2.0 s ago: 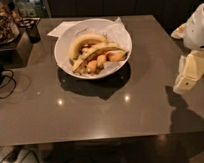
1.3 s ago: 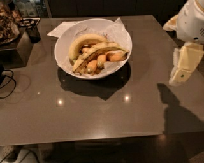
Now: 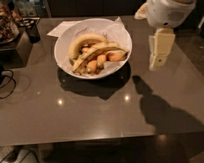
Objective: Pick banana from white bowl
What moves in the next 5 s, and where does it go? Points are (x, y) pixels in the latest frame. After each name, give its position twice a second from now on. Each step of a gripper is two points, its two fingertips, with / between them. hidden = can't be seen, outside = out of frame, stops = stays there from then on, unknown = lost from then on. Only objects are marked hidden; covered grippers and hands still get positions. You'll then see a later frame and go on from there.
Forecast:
robot gripper: (154, 69)/(136, 17) (138, 60)/(117, 14) (127, 58)/(108, 18) (120, 56)/(104, 25) (114, 54)/(102, 31) (110, 53)/(100, 35) (110, 54)/(99, 36) (107, 54)/(100, 45) (105, 53)/(100, 46) (107, 56)/(100, 48) (109, 59)/(101, 48)

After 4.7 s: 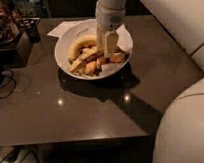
long spotted banana: (96, 54) (96, 54) (96, 54) (95, 54) (95, 53) (95, 53) (99, 52) (103, 50) (102, 49) (101, 46) (97, 44)
robot gripper: (108, 57)/(100, 48) (110, 60)/(101, 47) (111, 62)/(102, 47) (111, 63)/(102, 47) (108, 59)/(102, 48) (108, 57)/(104, 47) (113, 54)/(108, 43) (116, 51)/(112, 40) (115, 50)/(110, 38) (112, 47)/(107, 35) (108, 46)/(104, 32)

